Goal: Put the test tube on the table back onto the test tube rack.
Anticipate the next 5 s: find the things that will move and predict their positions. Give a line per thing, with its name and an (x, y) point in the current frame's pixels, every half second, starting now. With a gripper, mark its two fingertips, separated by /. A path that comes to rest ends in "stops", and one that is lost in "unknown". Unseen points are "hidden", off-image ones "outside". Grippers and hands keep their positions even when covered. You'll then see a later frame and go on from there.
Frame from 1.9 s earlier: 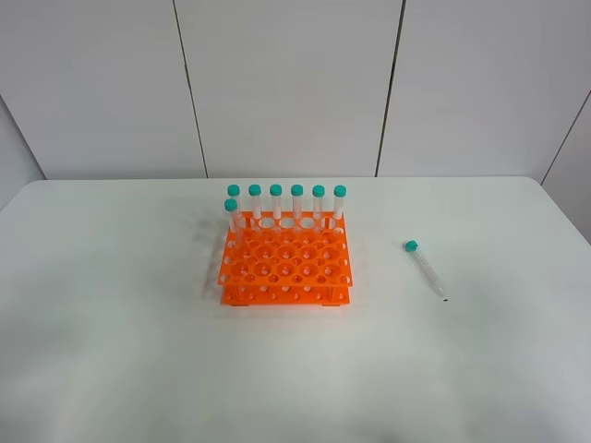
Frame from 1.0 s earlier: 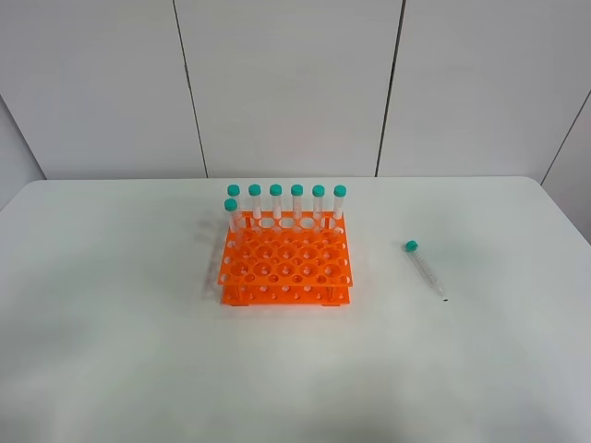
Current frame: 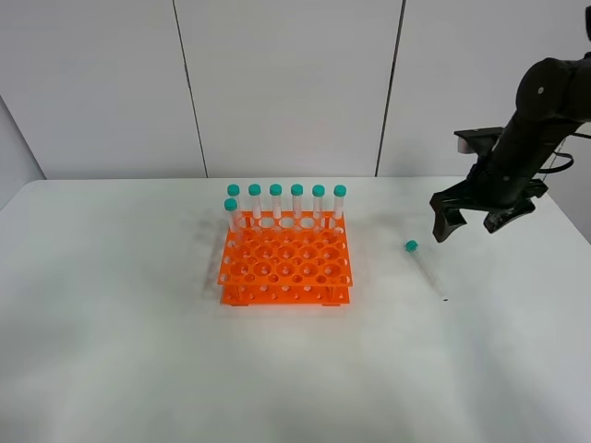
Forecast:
clear test tube with teal cap: (426, 269) (426, 269) (426, 269) (426, 269) (426, 269) (435, 258) (460, 229) (484, 200) (421, 211) (335, 232) (316, 226)
right gripper: (440, 241)/(490, 232) (416, 259)/(464, 250) (408, 275)/(452, 268) (407, 278)/(450, 271) (408, 280)/(450, 272) (419, 271)/(457, 263) (449, 244)/(474, 238) (479, 217)/(491, 213) (419, 231)/(429, 226) (336, 256)/(347, 248) (314, 247)/(326, 241)

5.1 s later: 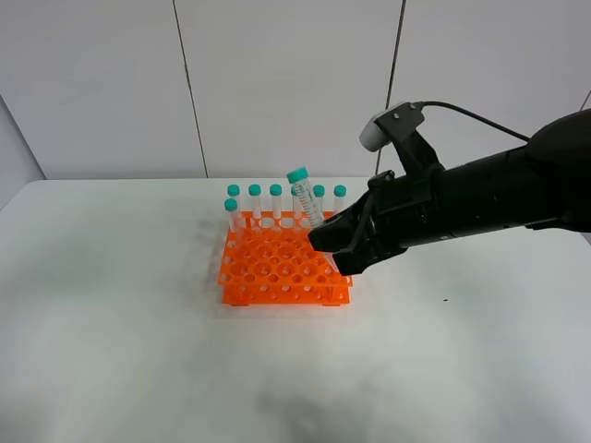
clear test tube with teal cap: (315, 221) (311, 234) (310, 236) (308, 239) (307, 242) (308, 244) stops
left gripper: outside (140, 165)/(107, 185) (246, 151)/(222, 174) (293, 179)/(266, 198) (316, 193)/(287, 210) (317, 195)/(291, 210) (314, 196)/(293, 209) (313, 198)/(295, 207) (310, 199)/(298, 206) stops
right gripper: (312, 242)/(324, 236) (307, 254)/(320, 247) (306, 256)/(319, 249) (304, 259)/(317, 253) (302, 261)/(317, 254) (303, 263)/(317, 256) (304, 266)/(318, 259) (303, 268)/(319, 259) (292, 275)/(327, 259) (289, 277)/(339, 253) (352, 251)/(400, 240)

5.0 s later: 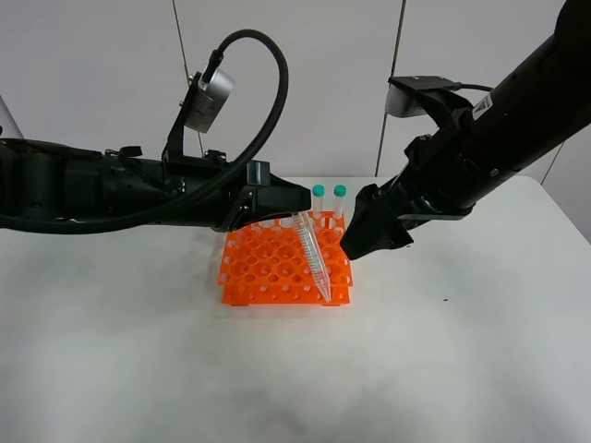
clear test tube with teal cap: (310, 248) (310, 248) (310, 248) (310, 248) (310, 248) (310, 248) (308, 215) (239, 177) (234, 192) (271, 190) (265, 195)
left gripper: (309, 199)/(300, 205) (309, 199)/(300, 205) (309, 199)/(300, 205) (309, 199)/(300, 205) (309, 199)/(300, 205) (309, 199)/(300, 205) (302, 158)/(292, 167) (242, 129)/(233, 132) (248, 166)/(243, 146) (293, 172)/(284, 145) (287, 178)/(275, 156)
right gripper: (345, 253)/(392, 243) (424, 226)/(492, 213) (475, 247)/(551, 238) outside outside outside outside outside outside outside outside

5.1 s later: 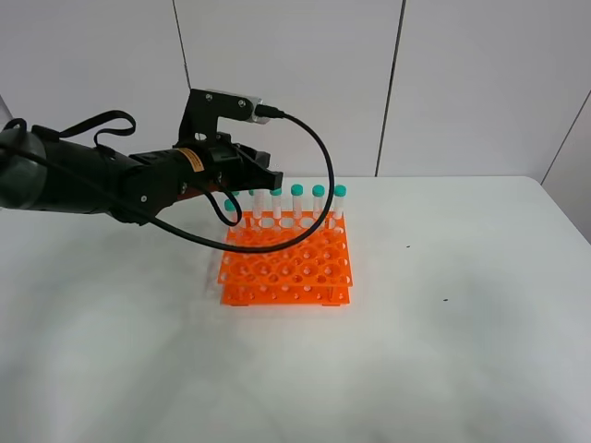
clear test tube with teal cap: (259, 197) (259, 208) (258, 213) (254, 209) (251, 206) (254, 210) (254, 212) (255, 222) (255, 227) stops
left gripper: (280, 181)/(268, 161) (280, 194)/(268, 174) (279, 201)/(267, 180) (273, 197)/(261, 177) (269, 194)/(257, 174) (271, 198)/(259, 177) (271, 201)/(259, 181) (273, 212)/(261, 194) (274, 216)/(261, 198) stops

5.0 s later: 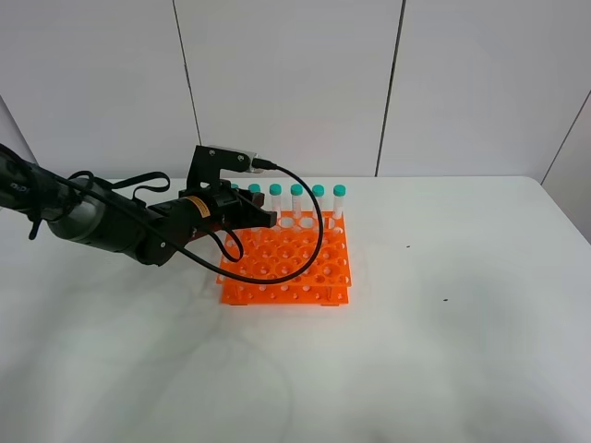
left gripper: (274, 220)/(263, 200) (272, 223)/(261, 203) (272, 223)/(260, 203) (275, 230)/(266, 206) (277, 233)/(269, 209) (278, 224)/(270, 203) (268, 198)/(262, 180) (233, 173)/(218, 171) (186, 198)/(141, 193) (129, 213)/(85, 214) (100, 225)/(52, 228)

